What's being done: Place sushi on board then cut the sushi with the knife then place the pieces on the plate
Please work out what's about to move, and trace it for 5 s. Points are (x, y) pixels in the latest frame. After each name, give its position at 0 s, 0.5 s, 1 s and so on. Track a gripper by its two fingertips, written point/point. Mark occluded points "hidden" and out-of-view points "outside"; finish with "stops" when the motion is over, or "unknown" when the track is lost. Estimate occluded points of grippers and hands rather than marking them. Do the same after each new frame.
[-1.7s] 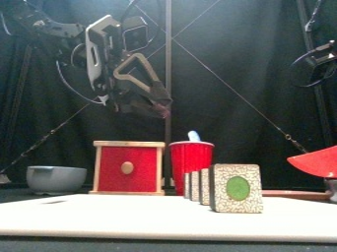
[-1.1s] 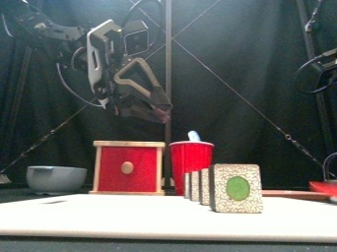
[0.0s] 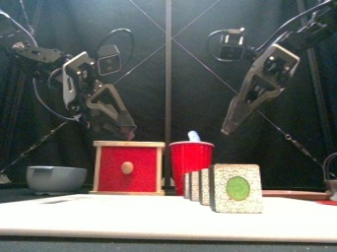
sushi piece with red dot: (197, 186) (197, 186) (200, 182) (205, 172) (210, 163) (227, 147) hidden hidden hidden hidden hidden
robot's left gripper: (126, 129)/(127, 115) (125, 132)/(125, 120) (123, 134)/(123, 122) (121, 135)/(121, 124) (121, 136)/(120, 125) (121, 136)/(120, 125) (120, 137)/(119, 126) (117, 140)/(117, 129) stops
robot's right gripper: (232, 110)/(225, 123) (195, 136)/(194, 144) (192, 154)/(192, 159) (194, 166)/(194, 169) (198, 169)/(198, 171) (221, 127)/(222, 132) (229, 160)/(233, 163) (229, 166)/(237, 169) (209, 124)/(208, 133) (199, 137)/(198, 147) (205, 163)/(203, 169)

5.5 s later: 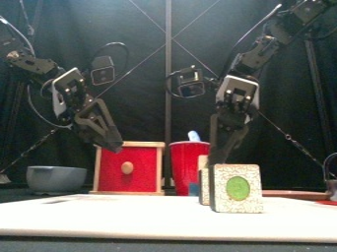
sushi piece with green dot: (212, 168) (246, 160) (257, 180) (258, 186) stops
sushi piece with red dot: (218, 187) (218, 187) (218, 187) (218, 187) (218, 187) (218, 187) (220, 184) (233, 166) (247, 156) (264, 168) (276, 185)
robot's right gripper: (211, 154)/(211, 159) (246, 145)/(250, 149) (255, 174)/(261, 176) (255, 173)/(264, 175) (235, 123)/(235, 133) (230, 123)/(221, 137) (218, 146)/(208, 157) (225, 167)/(219, 171) (246, 145)/(248, 148) (262, 162)/(267, 162) (271, 179)/(277, 178)

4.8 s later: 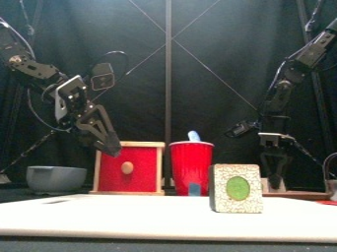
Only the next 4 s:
sushi piece with green dot: (236, 188) (236, 188) (236, 188) (236, 188) (236, 188) (246, 160) (278, 168) (295, 183) (298, 186)
robot's left gripper: (114, 145)/(115, 135) (114, 145)/(115, 135) (114, 145)/(115, 136) (109, 151)/(109, 142) (109, 151)/(109, 142) (109, 151)/(109, 142) stops
robot's right gripper: (270, 178)/(276, 178) (258, 155)/(264, 157) (238, 104)/(230, 122) (230, 100)/(217, 131) (235, 148)/(221, 164) (235, 137)/(232, 146) (275, 155)/(277, 158) (285, 171)/(290, 173) (273, 153)/(278, 156)

